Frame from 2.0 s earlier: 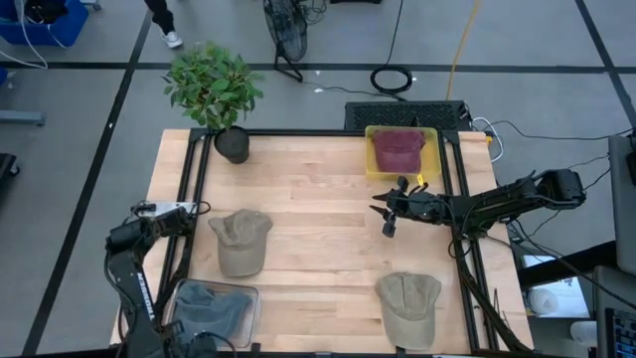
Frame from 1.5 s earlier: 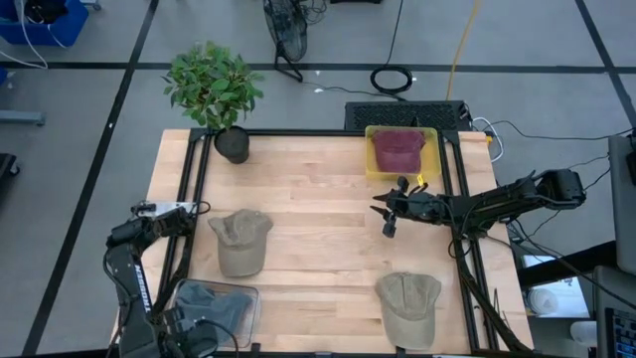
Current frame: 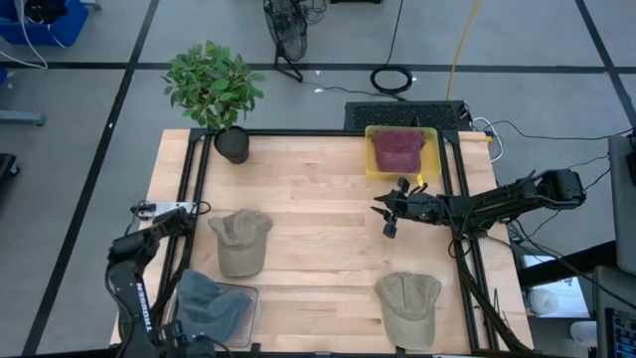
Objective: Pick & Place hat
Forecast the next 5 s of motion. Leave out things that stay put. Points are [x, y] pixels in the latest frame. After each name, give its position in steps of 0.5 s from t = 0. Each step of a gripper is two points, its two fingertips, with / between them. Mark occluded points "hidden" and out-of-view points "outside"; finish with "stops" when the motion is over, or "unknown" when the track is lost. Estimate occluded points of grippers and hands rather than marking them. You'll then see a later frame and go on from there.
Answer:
robot's left gripper: [179, 352]/outside [177, 340]/[180, 355] [167, 342]/[170, 354] [213, 316]/[216, 326] [255, 256]/[260, 267] [308, 261]/[311, 270] [323, 236]/[324, 246] [295, 228]/[295, 238] [293, 228]/[293, 238] [293, 227]/[292, 237] [285, 229]/[284, 240]
robot's right gripper: [370, 205]/[373, 198] [373, 206]/[375, 199] [369, 208]/[371, 202] [364, 233]/[363, 225] [345, 238]/[345, 229] stops

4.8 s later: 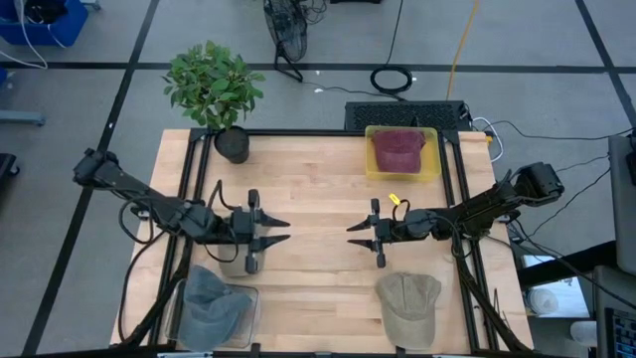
blue baseball cap: [210, 309] [210, 309] [210, 309] [210, 309] [210, 309] [210, 309] [210, 309] [210, 312] [206, 317] stops
robot's left gripper: [292, 226]/[292, 237] [270, 244]/[268, 255] [262, 232]/[261, 242] [255, 226]/[254, 237] [252, 231]/[250, 241] [259, 238]/[259, 248] [238, 292]/[236, 302] [211, 298]/[212, 307] [211, 326]/[213, 334] [200, 301]/[204, 308] [209, 296]/[212, 303]
robot's right gripper: [347, 239]/[346, 230] [347, 239]/[346, 230] [347, 231]/[347, 223] [322, 254]/[321, 244] [271, 275]/[270, 265] [273, 282]/[271, 272] [335, 248]/[334, 238] [354, 242]/[353, 233] stops

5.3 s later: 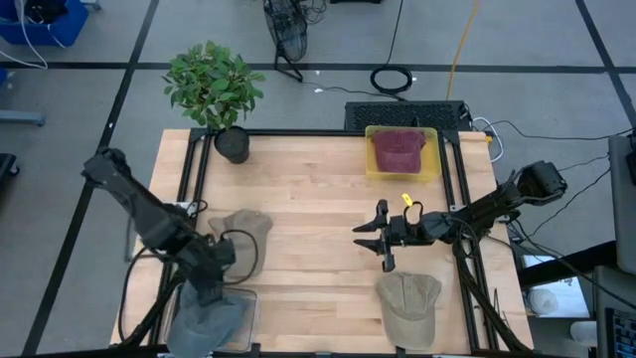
blue baseball cap: [204, 321] [203, 321] [203, 322] [202, 323] [202, 324] [202, 325] [202, 326] [202, 327] [204, 324] [210, 319] [218, 314]
robot's left gripper: [224, 279]/[225, 287] [221, 302]/[219, 312] [208, 317]/[208, 339] [213, 309]/[217, 336] [209, 309]/[214, 336] [206, 318]/[208, 324] [184, 328]/[184, 328] [207, 340]/[207, 341] [208, 341]/[209, 342] [227, 316]/[228, 317] [238, 308]/[238, 308]
robot's right gripper: [353, 239]/[353, 230] [351, 229]/[351, 220] [350, 219]/[352, 211] [350, 210]/[352, 202] [350, 211]/[352, 203] [349, 213]/[351, 205] stops

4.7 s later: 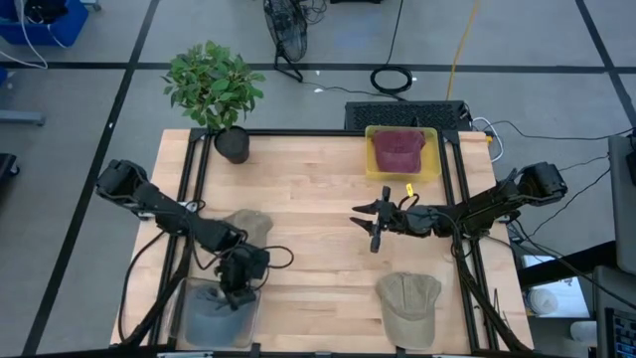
blue baseball cap: [218, 314] [219, 314] [220, 314] [221, 313] [222, 313] [223, 314] [220, 314] [218, 314] [215, 314] [223, 313] [233, 312]
clear plastic container: [217, 312] [218, 312] [219, 310] [220, 308] [219, 308] [219, 308] [217, 310] [215, 312] [213, 314] [220, 311] [230, 308]
robot's left gripper: [234, 310]/[234, 311] [237, 310]/[237, 311] [237, 314]/[237, 315] [234, 307]/[235, 312] [231, 303]/[233, 316] [229, 306]/[229, 313] [218, 321]/[218, 322] [218, 328]/[218, 329] [212, 319]/[212, 319] [219, 306]/[219, 306] [236, 311]/[236, 311]

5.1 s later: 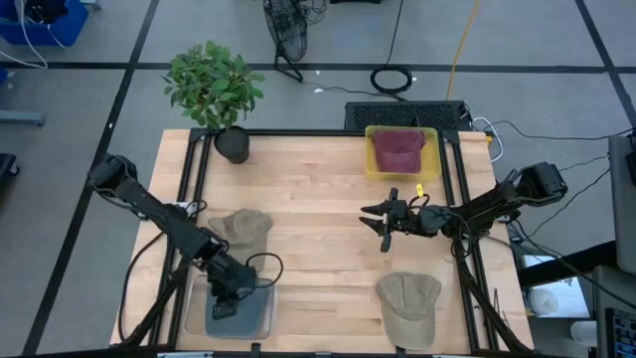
blue baseball cap: [236, 311] [236, 311] [236, 311] [231, 313] [226, 315] [220, 319] [216, 324] stops
clear plastic container: [232, 307] [232, 307] [232, 307] [227, 309] [223, 311] [216, 317] [210, 323] stops
robot's left gripper: [234, 313]/[234, 314] [226, 297]/[226, 297] [247, 264]/[247, 264] [284, 270]/[284, 271] [282, 289]/[282, 290] [261, 286]/[261, 287] [250, 289]/[250, 289] [265, 275]/[265, 276] [270, 307]/[270, 308] [262, 326]/[261, 326] [291, 258]/[291, 258]

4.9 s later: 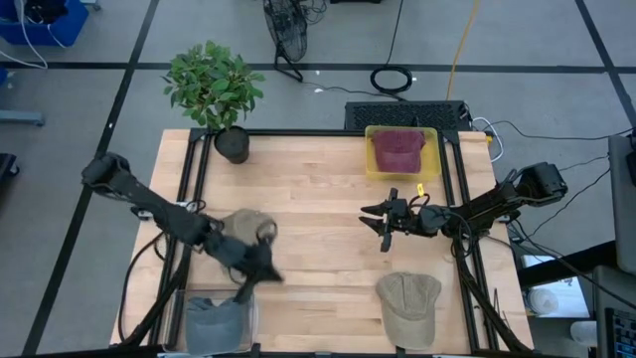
robot's left gripper: [284, 285]/[284, 286] [306, 224]/[306, 225] [324, 230]/[324, 231] [324, 241]/[324, 242] [325, 250]/[325, 250] [310, 282]/[310, 282] [305, 285]/[305, 285] [325, 248]/[325, 249] [320, 214]/[319, 215] [308, 210]/[308, 211] [308, 210]/[308, 211]
robot's right gripper: [358, 216]/[360, 209] [358, 217]/[359, 210] [358, 231]/[359, 224] [358, 233]/[359, 225] [358, 233]/[359, 225] [358, 233]/[359, 225] [358, 232]/[358, 225] [358, 231]/[357, 224] [382, 267]/[381, 258] [411, 297]/[412, 284] [412, 320]/[415, 310]

